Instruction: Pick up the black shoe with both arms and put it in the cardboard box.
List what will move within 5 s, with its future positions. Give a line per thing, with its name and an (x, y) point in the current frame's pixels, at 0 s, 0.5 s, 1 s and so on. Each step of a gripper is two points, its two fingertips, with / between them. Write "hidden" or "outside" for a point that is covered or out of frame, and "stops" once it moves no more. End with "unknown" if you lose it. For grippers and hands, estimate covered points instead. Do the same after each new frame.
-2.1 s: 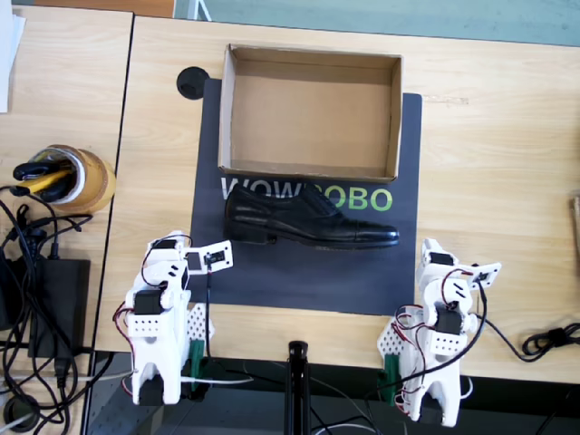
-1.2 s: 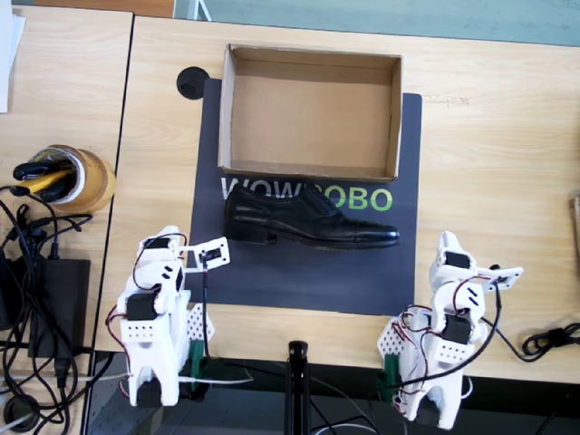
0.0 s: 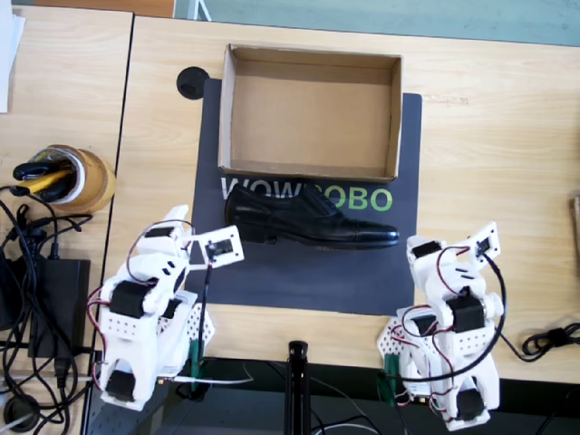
robot's left gripper: (195, 216)/(197, 232) (210, 231)/(210, 253) (212, 237)/(211, 269) (233, 237)/(228, 282) (248, 225)/(241, 271) (259, 224)/(254, 270) (281, 235)/(275, 282) (283, 231)/(279, 281) (287, 224)/(284, 273) (288, 216)/(288, 241) (290, 214)/(289, 226)
robot's right gripper: (410, 243)/(410, 243) (401, 259)/(398, 254) (396, 260)/(382, 238) (384, 254)/(366, 227) (374, 250)/(354, 221) (372, 248)/(352, 219) (372, 248)/(352, 219) (371, 249)/(351, 221) (370, 250)/(351, 224) (367, 250)/(356, 236) (365, 246)/(357, 235)

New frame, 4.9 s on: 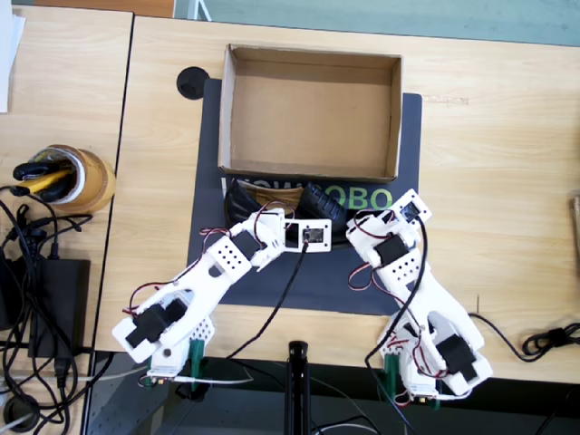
black leather shoe: (306, 217) (304, 214) (302, 188) (306, 157) (310, 132) (309, 125) (308, 120) (308, 124) (309, 131) (310, 142) (311, 140)
robot's left gripper: (289, 214)/(289, 226) (287, 212)/(286, 222) (284, 178)/(283, 187) (286, 145)/(285, 153) (291, 117)/(290, 126) (291, 113)/(289, 121) (287, 119)/(285, 146) (281, 132)/(279, 174) (281, 140)/(279, 191) (270, 145)/(270, 201) (227, 162)/(227, 163)
robot's right gripper: (365, 247)/(357, 236) (364, 240)/(356, 229) (367, 213)/(361, 202) (372, 183)/(367, 171) (374, 158)/(370, 146) (371, 151)/(367, 139) (372, 151)/(364, 129) (378, 156)/(369, 125) (380, 162)/(371, 128) (384, 171)/(377, 144) (406, 187)/(406, 187)

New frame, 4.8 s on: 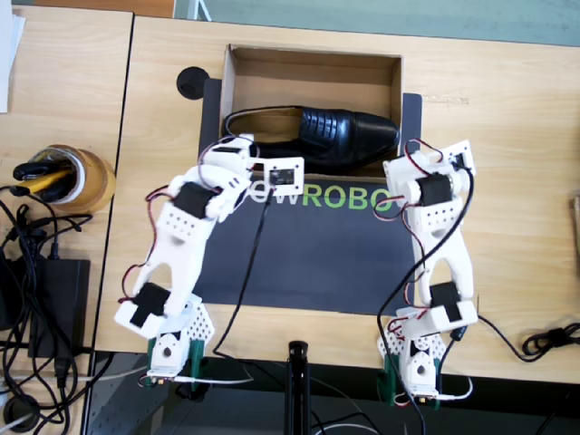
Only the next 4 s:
robot's left gripper: (255, 151)/(255, 162) (189, 180)/(189, 180) (166, 220)/(166, 220) (170, 229)/(170, 229) (174, 221)/(174, 221) (178, 220)/(178, 220) stops
robot's right gripper: (393, 182)/(393, 181) (442, 196)/(442, 196) (474, 248)/(474, 248) (476, 273)/(476, 272) (467, 251)/(467, 251) (444, 238)/(444, 238) (430, 241)/(430, 240) (435, 243)/(435, 243) (435, 243)/(436, 241)

